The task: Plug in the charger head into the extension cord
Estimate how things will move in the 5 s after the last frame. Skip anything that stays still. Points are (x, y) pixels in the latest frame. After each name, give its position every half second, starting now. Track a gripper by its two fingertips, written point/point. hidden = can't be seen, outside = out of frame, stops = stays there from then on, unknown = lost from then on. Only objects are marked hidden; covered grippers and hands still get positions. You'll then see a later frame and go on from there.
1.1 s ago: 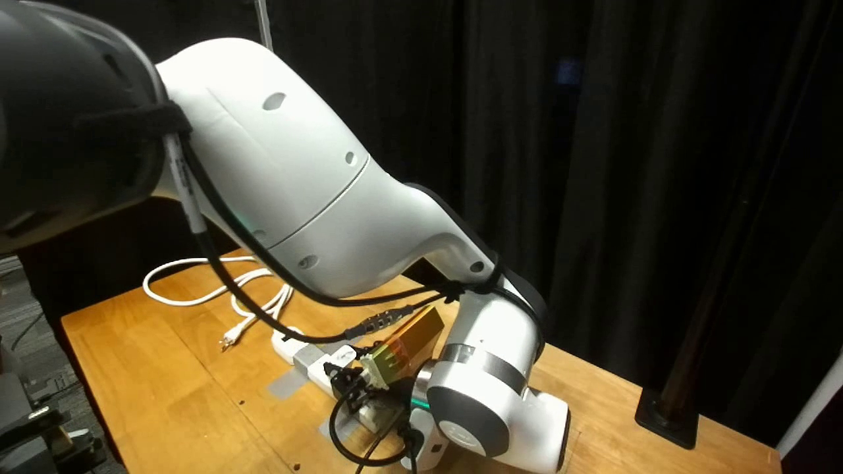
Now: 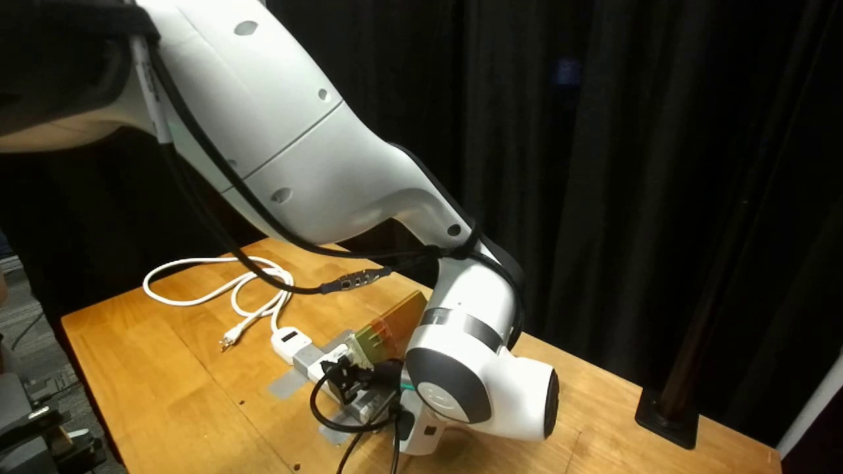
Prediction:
gripper: (322, 371)/(341, 356) (321, 371)/(342, 356) (321, 372)/(341, 356) (321, 372)/(341, 356) (321, 372)/(341, 356) (325, 380)/(360, 346) (352, 370)/(380, 327) (382, 378)/(407, 329) (387, 365)/(408, 317) (345, 356)/(373, 315) (349, 323)/(367, 307)

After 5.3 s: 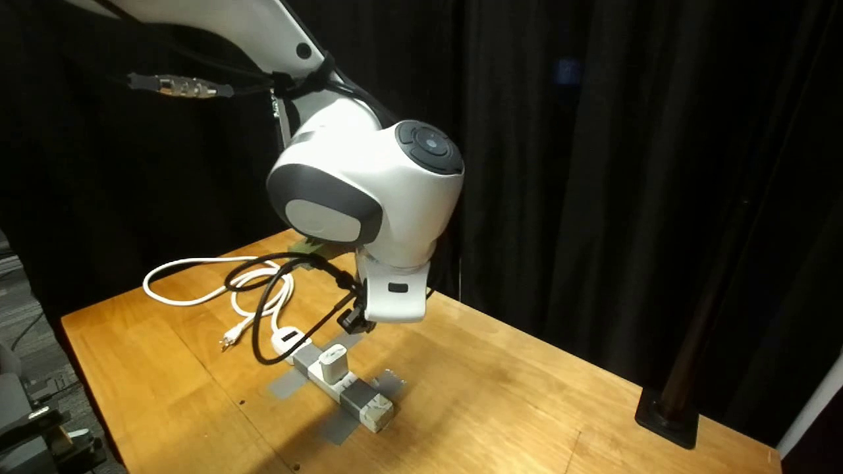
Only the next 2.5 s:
gripper: (364, 331)/(367, 328) (357, 362)/(361, 359) (354, 358)/(357, 355) (345, 363)/(349, 359) (336, 358)/(340, 354) (333, 359)/(337, 355)

